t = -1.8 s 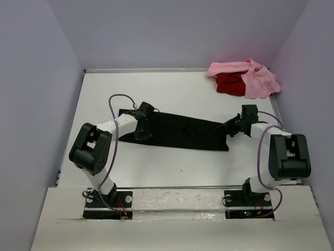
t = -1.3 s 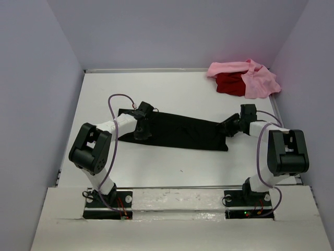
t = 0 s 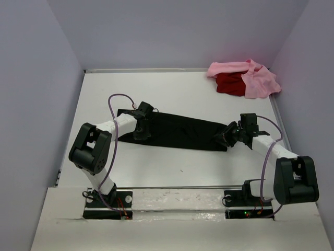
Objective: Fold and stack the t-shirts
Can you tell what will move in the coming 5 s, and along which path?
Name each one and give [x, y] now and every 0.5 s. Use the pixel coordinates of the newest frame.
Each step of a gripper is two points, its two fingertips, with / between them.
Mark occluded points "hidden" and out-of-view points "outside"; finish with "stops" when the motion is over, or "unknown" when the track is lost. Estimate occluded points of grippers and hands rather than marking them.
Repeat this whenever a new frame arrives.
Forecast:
robot's left gripper: [143, 139]/[143, 139] [143, 139]/[143, 139] [143, 139]/[143, 139] [143, 139]/[143, 139] [143, 139]/[143, 139] [143, 139]/[143, 139] [142, 139]/[142, 139] [142, 139]/[142, 139] [143, 138]/[143, 138] [150, 132]/[150, 132] [168, 131]/[170, 130]
robot's right gripper: [213, 136]/[215, 139] [212, 135]/[214, 138] [211, 134]/[211, 134] [210, 125]/[210, 125] [210, 125]/[210, 125] [215, 123]/[215, 123] [214, 126]/[214, 126] [215, 106]/[220, 112] [210, 120]/[210, 120] [206, 130]/[206, 130] [207, 135]/[207, 135]

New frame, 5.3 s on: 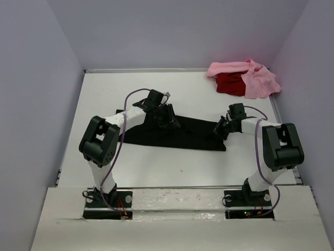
robot's left gripper: [177, 127]/[180, 126] [185, 130]/[189, 129] [186, 131]/[189, 130] [183, 130]/[187, 128] [186, 127]/[189, 126] [187, 127]/[187, 127] [187, 127]/[187, 127] [187, 127]/[187, 127] [190, 120]/[190, 120] [189, 122]/[190, 122] [184, 124]/[196, 119]
robot's right gripper: [207, 136]/[207, 136] [207, 136]/[207, 136] [207, 136]/[207, 136] [207, 136]/[207, 136] [207, 136]/[207, 136] [207, 136]/[208, 137] [209, 139]/[212, 142] [213, 145]/[213, 145] stops

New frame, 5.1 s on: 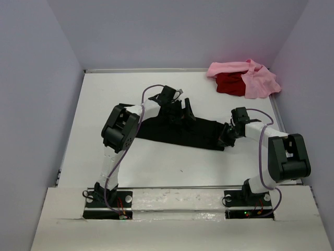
black t-shirt: [168, 127] [167, 127] [167, 127] [167, 127] [166, 126] [165, 125] [162, 126] [159, 134] [164, 140] [169, 141] [170, 141]
robot's left gripper: [183, 124]/[195, 120] [171, 109]/[186, 107] [145, 131]/[145, 131] [139, 122]/[139, 122] [134, 122]/[134, 122] [133, 126]/[133, 126] [132, 131]/[132, 131] [140, 149]/[140, 149] [162, 161]/[162, 161] [174, 167]/[174, 167] [181, 170]/[181, 170]
robot's right gripper: [215, 145]/[215, 145] [215, 143]/[215, 143] [215, 142]/[215, 142] [215, 142]/[215, 142] [213, 143]/[213, 143] [213, 137]/[213, 137] [212, 129]/[212, 129] [205, 114]/[205, 114] [191, 102]/[191, 102] [186, 93]/[186, 93] [182, 89]/[182, 89]

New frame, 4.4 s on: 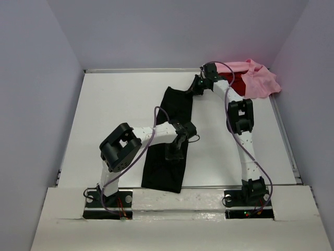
robot's left gripper: [173, 165]/[173, 165] [180, 169]/[180, 169] [183, 138]/[183, 138] [135, 141]/[149, 137] [145, 154]/[157, 151] [142, 163]/[154, 160] [142, 172]/[154, 168] [146, 171]/[158, 166] [147, 176]/[157, 172] [149, 180]/[158, 176] [152, 180]/[156, 178]
robot's right gripper: [186, 94]/[186, 94] [183, 90]/[183, 90] [184, 71]/[189, 73] [199, 117]/[205, 120] [200, 151]/[206, 157] [203, 171]/[210, 177] [192, 178]/[201, 181] [182, 177]/[192, 179] [173, 179]/[181, 181] [174, 179]/[180, 181] [178, 182]/[180, 182]

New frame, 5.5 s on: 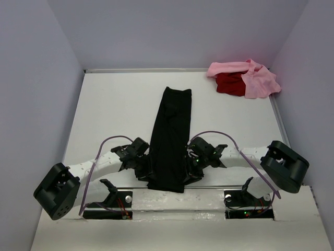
black t-shirt: [170, 141] [171, 142] [173, 143] [174, 143] [174, 143] [174, 143] [174, 143] [175, 140] [175, 135] [176, 129] [176, 122]
robot's left gripper: [152, 180]/[157, 179] [152, 181]/[157, 179] [154, 177]/[159, 176] [155, 175]/[160, 173] [152, 180]/[161, 178] [157, 185]/[160, 185] [159, 187]/[159, 187] [164, 176]/[164, 176] [162, 174]/[162, 174] [161, 157]/[161, 157] [160, 150]/[160, 150]
robot's right gripper: [179, 183]/[184, 184] [183, 184]/[183, 184] [186, 185]/[186, 185] [187, 184]/[187, 184] [187, 185]/[187, 185] [187, 185]/[187, 185] [187, 185]/[187, 185] [188, 177]/[188, 177] [189, 164]/[189, 164] [190, 158]/[190, 158] [191, 148]/[191, 148]

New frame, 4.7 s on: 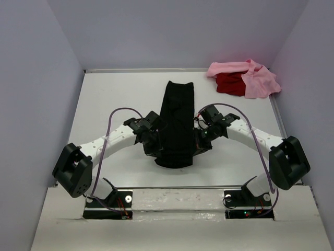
black t-shirt: [176, 127] [176, 119] [175, 112] [175, 109] [177, 105] [178, 102] [179, 100] [182, 113] [185, 133] [185, 138] [185, 138]
robot's left gripper: [161, 156]/[161, 156] [161, 142]/[161, 142] [157, 130]/[157, 130] [158, 123]/[158, 123] [161, 117]/[161, 117] [164, 114]/[164, 114] [164, 114]/[164, 114] [164, 125]/[164, 125] [170, 153]/[170, 153] [169, 159]/[169, 159] [169, 156]/[169, 156]
robot's right gripper: [190, 155]/[190, 155] [190, 140]/[190, 140] [189, 130]/[189, 130] [189, 123]/[189, 123] [192, 118]/[192, 118] [192, 117]/[192, 117] [193, 116]/[193, 116] [197, 128]/[197, 128] [204, 148]/[204, 148] [206, 154]/[206, 154] [209, 155]/[209, 155]

